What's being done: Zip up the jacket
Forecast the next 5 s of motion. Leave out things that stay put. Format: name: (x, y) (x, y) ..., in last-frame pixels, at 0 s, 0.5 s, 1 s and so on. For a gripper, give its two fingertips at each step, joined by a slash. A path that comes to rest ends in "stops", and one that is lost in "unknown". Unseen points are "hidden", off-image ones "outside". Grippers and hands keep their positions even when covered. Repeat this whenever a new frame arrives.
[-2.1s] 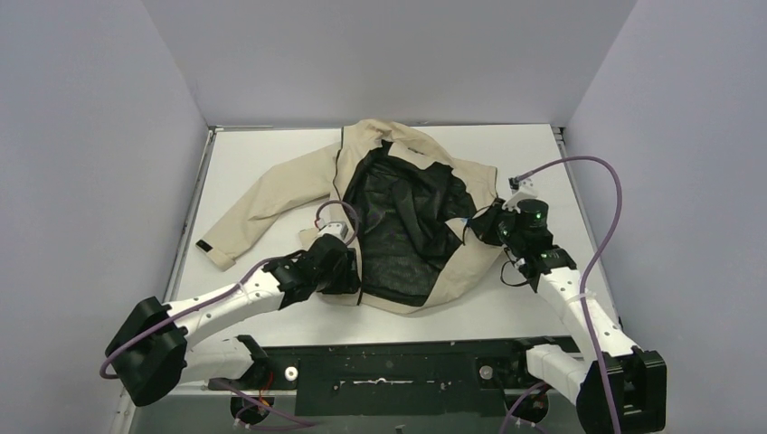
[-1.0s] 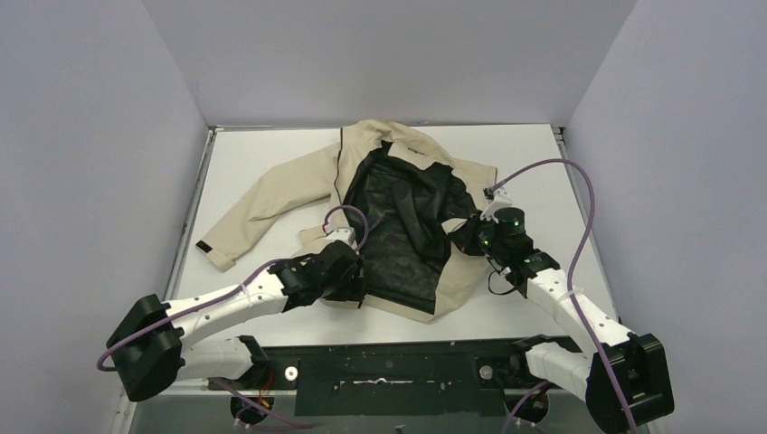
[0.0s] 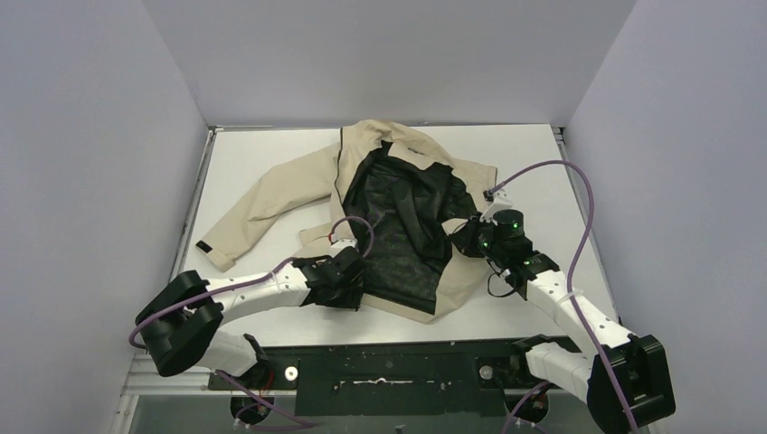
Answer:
beige jacket with black lining: (376, 216) (376, 216) (375, 217) (374, 219) (365, 239) (363, 245) stops
robot's left gripper: (335, 299)/(352, 300) (345, 297)/(346, 297) (347, 295)/(347, 295) (364, 268)/(364, 268) (368, 256)/(368, 256) (367, 258)/(367, 258) stops
robot's right gripper: (454, 237)/(454, 237) (454, 238)/(454, 238) (444, 241)/(444, 241) (419, 249)/(419, 249) (393, 274)/(393, 274) (385, 277)/(385, 277) (384, 271)/(384, 271) stops

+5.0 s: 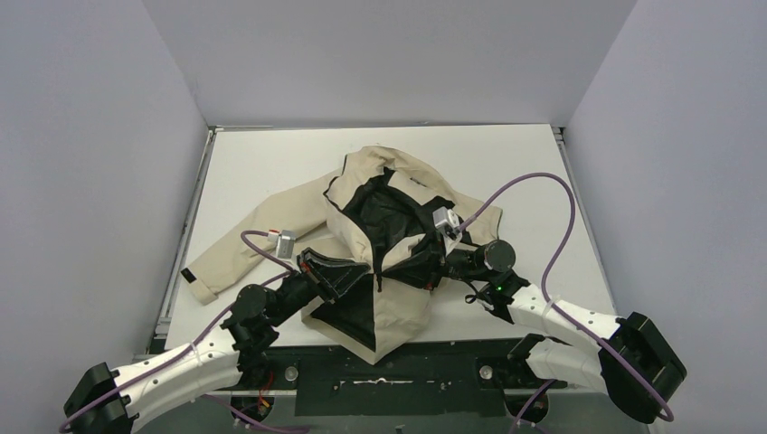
robot's left gripper: (368, 263)/(368, 263) (367, 261)/(367, 261) (366, 259)/(366, 259) (369, 261)/(369, 261) (373, 262)/(373, 262) (374, 260)/(374, 260) (375, 254)/(375, 254) (378, 262)/(378, 262) (386, 270)/(386, 270) (388, 287)/(388, 287) (380, 284)/(380, 284)
robot's right gripper: (383, 270)/(383, 269) (383, 266)/(383, 265) (381, 260)/(381, 260) (384, 256)/(384, 256) (388, 255)/(388, 255) (388, 250)/(388, 250) (388, 242)/(388, 242) (394, 251)/(394, 251) (403, 257)/(403, 257) (420, 241)/(424, 241) (416, 252)/(432, 246)

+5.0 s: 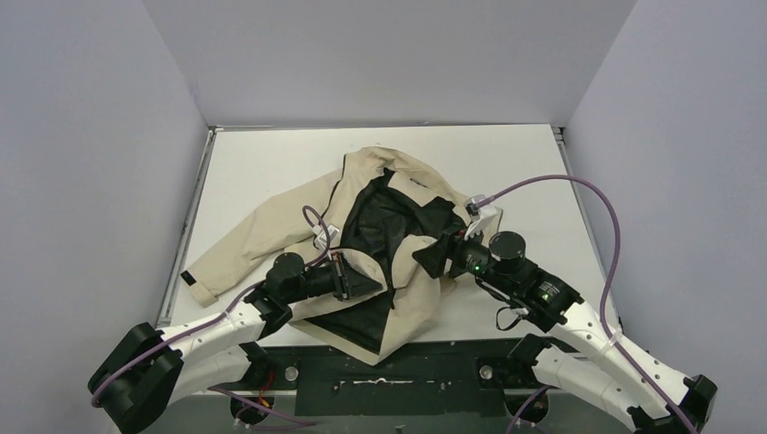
robot's left gripper: (380, 284)/(380, 284) (377, 291)/(377, 291) (370, 291)/(370, 291) (369, 298)/(369, 298) (368, 302)/(368, 302) (368, 302)/(368, 302) (368, 303)/(368, 303) (367, 300)/(367, 300) (366, 300)/(366, 300) (373, 310)/(373, 310) (374, 312)/(374, 312)
robot's right gripper: (415, 253)/(431, 246) (402, 302)/(410, 282) (396, 311)/(395, 280) (386, 336)/(380, 300) (382, 331)/(376, 307) (375, 320)/(371, 305) (370, 313)/(370, 311) (375, 295)/(375, 295) (379, 284)/(380, 284) (381, 280)/(381, 280) (396, 258)/(396, 258)

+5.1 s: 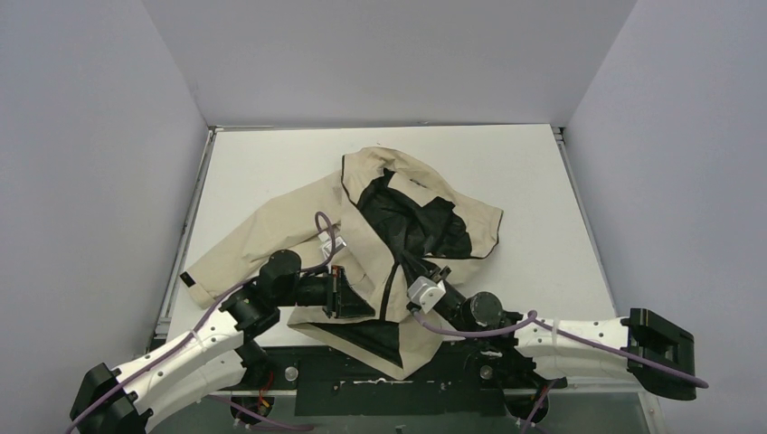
beige jacket with black lining: (364, 252) (379, 250) (409, 249) (409, 234) (404, 221) (393, 214) (382, 222) stops
robot's left gripper: (374, 311)/(374, 311) (370, 298)/(370, 298) (343, 256)/(343, 256) (312, 211)/(312, 211) (297, 183)/(297, 183) (276, 162)/(276, 162) (273, 190)/(278, 187) (264, 196)/(288, 184) (299, 213)/(328, 213) (296, 234)/(325, 241) (261, 233)/(292, 231)
robot's right gripper: (402, 250)/(403, 249) (448, 201)/(449, 200) (500, 161)/(500, 161) (541, 146)/(542, 146) (574, 147)/(574, 147) (561, 148)/(561, 148) (522, 173)/(532, 176) (497, 183)/(530, 192) (483, 208)/(518, 215) (515, 234)/(548, 252) (524, 231)/(557, 242)

